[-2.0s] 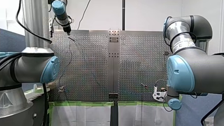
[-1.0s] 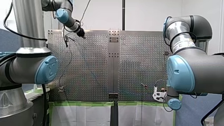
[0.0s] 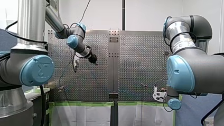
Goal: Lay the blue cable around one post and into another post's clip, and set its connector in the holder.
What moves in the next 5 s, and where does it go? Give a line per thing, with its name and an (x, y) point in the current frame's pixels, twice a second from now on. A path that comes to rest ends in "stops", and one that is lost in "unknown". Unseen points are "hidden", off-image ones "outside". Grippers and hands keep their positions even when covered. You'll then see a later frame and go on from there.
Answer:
robot's left gripper: (96, 62) (101, 75) (103, 76) (106, 76) (107, 83) (107, 89) (108, 89) (108, 86) (111, 89) (113, 88) (112, 87)
robot's right gripper: (163, 92) (163, 93) (163, 92) (163, 92) (166, 89) (163, 82) (162, 84) stops

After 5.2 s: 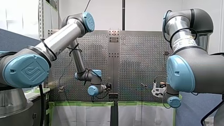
robot's left gripper: (111, 87) (110, 86) (111, 87) (111, 88) (112, 88) (111, 88) (116, 88) (121, 91) (121, 93) (123, 91) (125, 94)
robot's right gripper: (162, 86) (162, 86) (163, 86) (163, 86) (163, 86) (163, 86) (166, 86) (168, 86) (169, 90) (169, 88) (168, 87)

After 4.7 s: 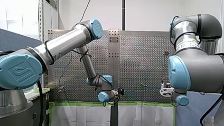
robot's left gripper: (124, 91) (126, 94) (126, 93) (126, 90) (125, 90) (123, 88) (123, 89) (121, 87) (121, 87) (122, 88) (124, 91)

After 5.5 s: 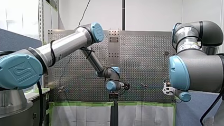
robot's left gripper: (129, 86) (137, 87) (141, 87) (140, 90) (140, 90) (137, 91) (136, 91) (135, 91) (134, 91) (134, 91) (132, 91)
robot's right gripper: (170, 86) (169, 86) (169, 86) (169, 86) (169, 86) (169, 87) (169, 87) (168, 87) (167, 90) (168, 90) (170, 88)

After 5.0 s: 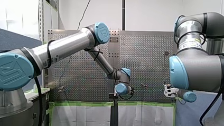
robot's left gripper: (132, 91) (131, 91) (132, 92) (131, 93) (131, 90) (128, 88) (126, 90) (126, 90) (128, 86) stops

